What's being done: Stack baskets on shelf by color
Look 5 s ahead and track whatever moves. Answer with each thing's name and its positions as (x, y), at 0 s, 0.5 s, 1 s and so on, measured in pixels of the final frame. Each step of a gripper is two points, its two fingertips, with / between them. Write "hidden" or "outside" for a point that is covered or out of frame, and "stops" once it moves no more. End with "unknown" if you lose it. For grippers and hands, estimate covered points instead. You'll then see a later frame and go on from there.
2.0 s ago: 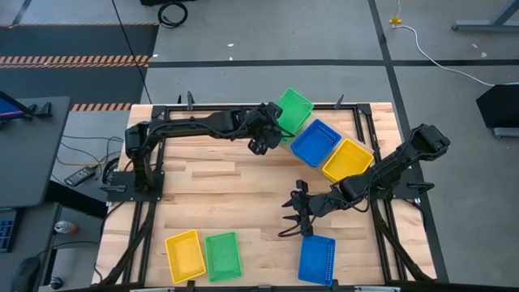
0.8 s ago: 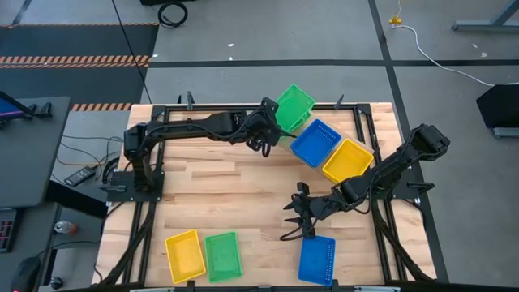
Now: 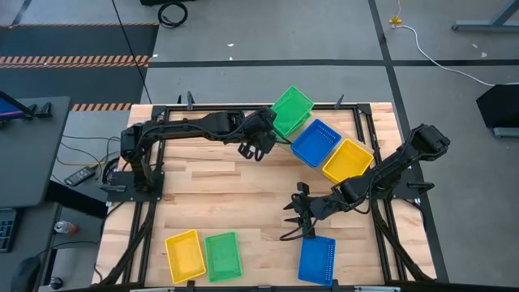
robot's left gripper: (269, 130)/(267, 133) (273, 121)/(268, 131) (274, 119)/(269, 130) (276, 121)/(271, 131) (276, 123)/(273, 129) (274, 126)/(273, 127) (273, 121)/(270, 126) (272, 119)/(269, 125) (270, 122)/(267, 128) (269, 123)/(267, 129) (264, 127)/(262, 133)

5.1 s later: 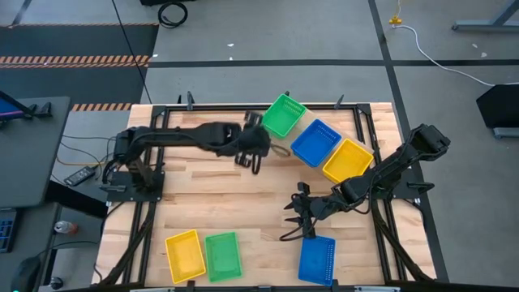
yellow plastic basket: (185, 256) (185, 256) (185, 256) (185, 256) (185, 256) (184, 250) (182, 236) (204, 211) (230, 204) (259, 206) (270, 208)
robot's left gripper: (260, 132)/(258, 139) (245, 181)/(244, 189) (224, 224)/(226, 232) (201, 255)/(204, 263) (190, 274)/(193, 282) (187, 274)/(192, 284) (188, 257)/(190, 264) (202, 230)/(202, 230) (225, 225)/(225, 226) (247, 223)/(247, 223) (259, 220)/(259, 221)
robot's right gripper: (285, 220)/(284, 209) (285, 227)/(283, 217) (283, 229)/(281, 218) (286, 237)/(283, 227) (289, 246)/(286, 235) (291, 247)/(287, 236) (289, 244)/(286, 233) (290, 245)/(287, 234) (277, 218)/(277, 208) (277, 203)/(279, 192) (282, 196)/(285, 186)

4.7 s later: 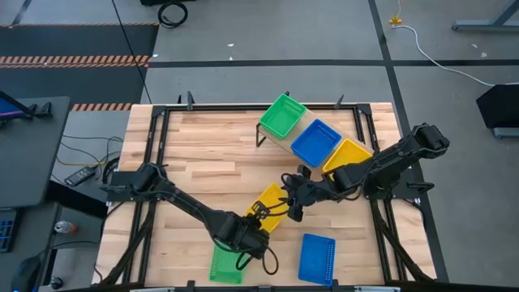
yellow plastic basket: (268, 208) (271, 208) (279, 213) (279, 208) (292, 193) (314, 175) (336, 165) (343, 162) (343, 161) (344, 159) (352, 153)
robot's left gripper: (257, 222)/(257, 223) (260, 221)/(260, 221) (264, 220)/(261, 224) (256, 198)/(255, 204) (245, 174)/(246, 179) (254, 173)/(255, 179) (276, 179)/(276, 183) (284, 184)/(284, 187) (285, 182)/(285, 185) (270, 157)/(270, 159) (250, 145)/(250, 146)
robot's right gripper: (278, 198)/(281, 189) (284, 196)/(287, 187) (286, 194)/(286, 194) (280, 189)/(280, 189) (297, 169)/(298, 168) (317, 155)/(317, 155) (345, 144)/(346, 144) (351, 142)/(351, 141) (350, 142)/(351, 142) (351, 140)/(351, 139) (360, 135)/(360, 134)

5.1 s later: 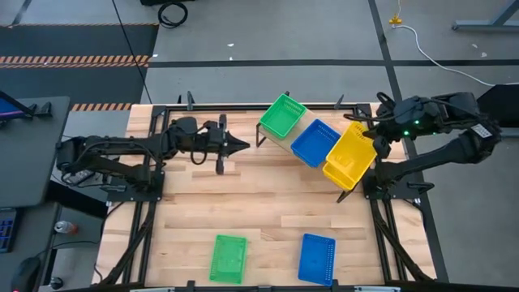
robot's right gripper: (362, 135)/(362, 134) (366, 141)/(366, 141) (368, 140)/(369, 140) (367, 141)/(369, 139) (366, 143)/(370, 137) (363, 155)/(367, 150) (367, 144)/(370, 139) (364, 143)/(367, 138) (363, 147)/(366, 142) (361, 146)/(368, 137) (360, 150)/(366, 142)

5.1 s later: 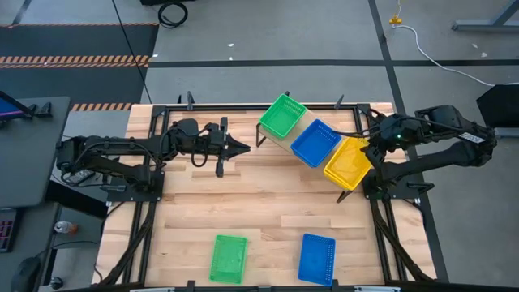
robot's right gripper: (361, 151)/(366, 143) (363, 145)/(363, 144) (362, 145)/(363, 143) (360, 149)/(364, 144) (363, 148)/(363, 148) (362, 148)/(365, 145) (363, 155)/(363, 154) (363, 153)/(363, 152) (359, 157)/(362, 153) (360, 154)/(364, 149) (361, 152)/(364, 148)

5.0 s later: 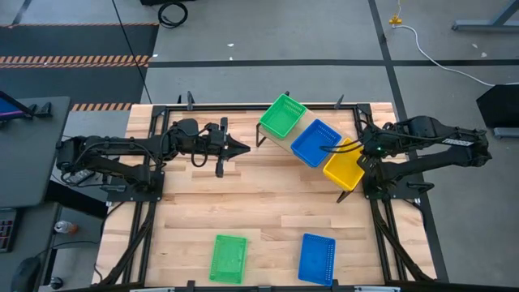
blue plastic basket: (317, 260) (317, 260) (317, 260) (317, 260) (317, 260) (317, 260) (316, 260) (319, 244) (307, 231) (278, 205) (290, 156)
robot's left gripper: (250, 148)/(250, 150) (250, 149)/(250, 151) (250, 149)/(250, 154) (250, 159)/(249, 168) (246, 184)/(244, 193) (242, 203)/(242, 212) (242, 206)/(241, 215) (242, 206)/(241, 215) (242, 206)/(241, 215) (241, 200)/(241, 209) (239, 193)/(238, 201)
robot's right gripper: (361, 152)/(364, 148) (348, 153)/(351, 149) (323, 193)/(323, 187) (321, 246)/(322, 240) (318, 286)/(318, 279) (312, 290)/(311, 280) (315, 289)/(314, 277) (319, 270)/(320, 261) (309, 254)/(309, 254) (281, 228)/(281, 227) (288, 176)/(288, 175)

